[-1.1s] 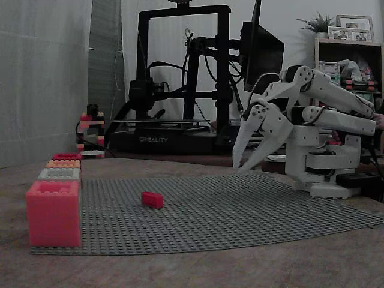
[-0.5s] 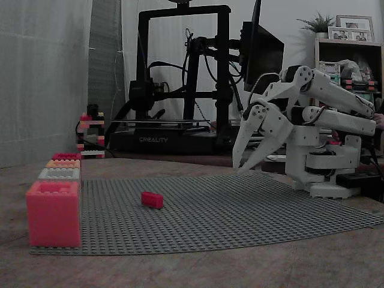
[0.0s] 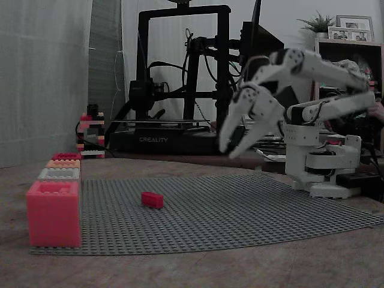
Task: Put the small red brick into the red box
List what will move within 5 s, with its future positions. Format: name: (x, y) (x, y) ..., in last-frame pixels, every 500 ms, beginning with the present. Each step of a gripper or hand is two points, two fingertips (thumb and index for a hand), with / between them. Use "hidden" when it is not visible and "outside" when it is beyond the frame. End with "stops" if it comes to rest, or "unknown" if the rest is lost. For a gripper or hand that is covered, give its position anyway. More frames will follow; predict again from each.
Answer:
small red brick: (152, 200) (152, 200) (153, 200) (153, 200) (149, 193) (126, 158) (95, 116) (77, 130) hidden hidden hidden
human hand: (372, 104)/(368, 110) (357, 92)/(356, 97) (354, 91)/(352, 96) (351, 90)/(348, 95) (349, 89)/(345, 95) (349, 89)/(345, 94) (343, 89)/(339, 95) (339, 92)/(335, 97) (343, 92)/(339, 97) (351, 90)/(347, 95) (359, 93)/(355, 98)
gripper: (226, 156)/(220, 152) (190, 166)/(178, 163) (170, 184)/(156, 183) (163, 198)/(147, 197) (160, 205)/(150, 206) (129, 164)/(125, 162) (96, 121)/(93, 119) (76, 132)/(73, 129) (70, 145)/(66, 141) (74, 145)/(73, 144) (124, 106)/(124, 106)

